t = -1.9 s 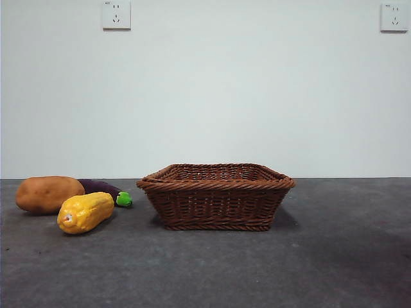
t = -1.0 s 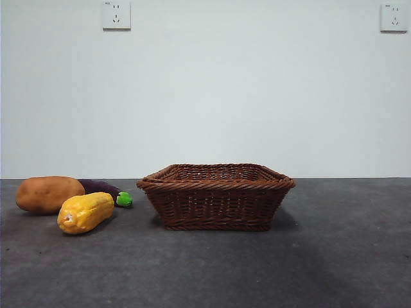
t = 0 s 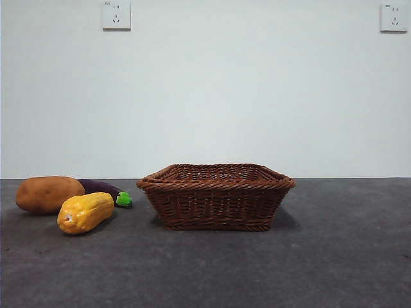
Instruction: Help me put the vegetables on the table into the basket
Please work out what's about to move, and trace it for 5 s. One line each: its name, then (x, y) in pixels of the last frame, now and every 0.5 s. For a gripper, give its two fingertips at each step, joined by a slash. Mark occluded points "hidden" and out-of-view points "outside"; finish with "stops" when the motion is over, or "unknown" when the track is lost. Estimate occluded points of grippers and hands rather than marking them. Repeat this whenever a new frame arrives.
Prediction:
brown wicker basket: (216, 196) (216, 196) (216, 196) (216, 196) (216, 196) (218, 196) (234, 151) (273, 45) (288, 25) (289, 29) (290, 31)
left gripper: outside outside outside outside outside outside outside (9, 78)/(62, 35) (58, 127)/(113, 111) (55, 203)/(117, 197) (64, 210)/(108, 212)
right gripper: outside outside outside (263, 74)/(309, 106) (249, 148)/(296, 169) (260, 179)/(274, 183) (264, 132)/(273, 133) outside outside outside outside

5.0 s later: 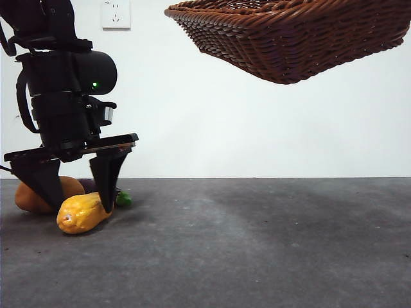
brown wicker basket: (290, 31) (290, 39) (283, 77) (234, 104) (206, 121) (217, 111) (270, 52) (279, 39) (278, 37) (275, 49) (256, 106)
yellow squash: (85, 212) (84, 172) (85, 12) (161, 62) (202, 126) (202, 128) hidden hidden hidden hidden hidden
brown potato: (50, 194) (50, 194) (50, 194) (50, 194) (50, 194) (50, 194) (50, 194) (50, 194) (47, 194) (39, 167) hidden
left gripper: (63, 210)/(109, 212) (76, 205)/(104, 211) outside outside (185, 120)/(210, 119) (155, 95)/(191, 69) (54, 100)/(80, 100) (37, 159)/(59, 168) (47, 193)/(62, 200) (40, 170)/(57, 175) outside
right gripper: outside outside (300, 55)/(311, 56) (255, 77)/(266, 77) (227, 91)/(238, 90) (237, 81)/(248, 80) (291, 22)/(301, 23) (299, 9)/(309, 9) outside outside (270, 79)/(281, 79)

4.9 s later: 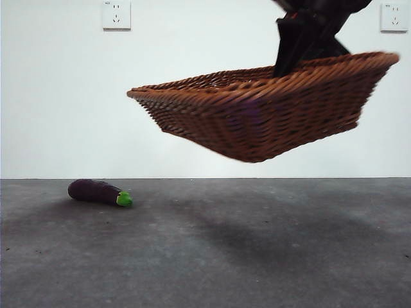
brown wicker basket: (262, 105) (232, 108) (212, 110) (251, 95) (311, 52) (310, 40) (305, 32) (303, 34) (300, 64) (209, 111) (144, 128)
yellow squash: hidden hidden (206, 116) (244, 102) (306, 59) (310, 47) hidden hidden (296, 69) (200, 117) (134, 134)
brown potato: hidden hidden (183, 88) (222, 78) (288, 36) (293, 18) (287, 9) (286, 11) (279, 45) (179, 94) (115, 110)
purple eggplant: (99, 193) (99, 193) (99, 193) (99, 193) (99, 193) (99, 193) (97, 193) (97, 158) (100, 101) (2, 2) (94, 53)
left gripper: outside outside (161, 79)/(193, 76) (94, 37)/(143, 20) (64, 110)/(117, 96) (68, 179)/(120, 164) (72, 195)/(112, 184) (81, 156)/(106, 152) (90, 99)/(109, 96) outside (134, 87)/(154, 69)
right gripper: (275, 78)/(286, 78) (249, 79)/(260, 79) (232, 80)/(243, 80) (268, 69)/(279, 69) (330, 28)/(340, 28) (334, 11)/(344, 12) (332, 8)/(342, 8) outside (319, 39)/(329, 40) (236, 85)/(246, 85) (184, 97)/(194, 96)

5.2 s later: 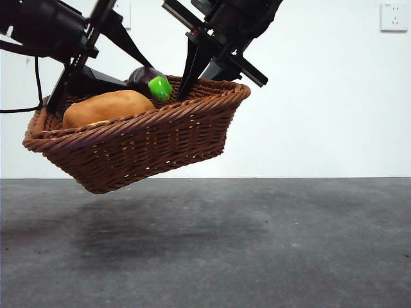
brown wicker basket: (136, 131) (144, 127) (181, 100) (258, 65) (351, 99) (356, 179) (356, 204) stops
yellow squash: (126, 136) (134, 133) (164, 111) hidden hidden (352, 173) hidden hidden hidden hidden hidden
brown potato: (109, 113) (116, 109) (150, 81) (224, 48) (323, 88) (331, 166) (336, 186) stops
purple eggplant: (150, 84) (149, 97) hidden hidden (322, 96) (334, 168) (338, 189) stops
left gripper: (134, 87)/(154, 69) (123, 86)/(151, 59) (116, 48)/(145, 8) outside outside outside outside outside outside outside outside
right gripper: (178, 99)/(188, 98) (183, 94)/(194, 93) (214, 73)/(223, 73) (283, 37)/(292, 37) (373, 73)/(382, 74) (380, 156)/(390, 158) (378, 182)/(396, 186) (378, 126)/(402, 136) (403, 27)/(410, 42) outside outside

